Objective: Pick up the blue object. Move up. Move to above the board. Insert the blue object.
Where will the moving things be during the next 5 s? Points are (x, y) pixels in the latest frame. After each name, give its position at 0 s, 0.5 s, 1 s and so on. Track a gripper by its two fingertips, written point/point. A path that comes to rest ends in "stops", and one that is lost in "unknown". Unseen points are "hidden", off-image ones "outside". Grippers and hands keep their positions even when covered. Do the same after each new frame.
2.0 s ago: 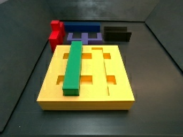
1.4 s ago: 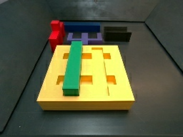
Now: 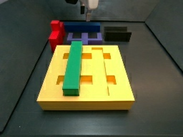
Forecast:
blue rectangular bar: (82, 27) (82, 27) (82, 27) (82, 27) (82, 27) (82, 27) (83, 25) (83, 25) (82, 15) (80, 5) hidden
robot gripper: (88, 21)/(82, 14) (85, 24)/(82, 17) (82, 26)/(82, 20) (82, 27)/(81, 22) (81, 28)/(81, 23) (81, 28)/(81, 25) (82, 27)/(82, 23) (82, 27)/(82, 23) outside outside outside

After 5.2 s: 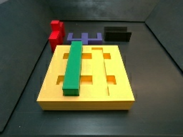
blue rectangular bar: hidden hidden hidden hidden hidden hidden (95, 7) (102, 25) (105, 43) (103, 53) (101, 62)
robot gripper: outside outside outside outside outside outside outside (112, 21)/(91, 21) (113, 39)/(95, 39) (111, 49)/(93, 49) (108, 59)/(92, 59)

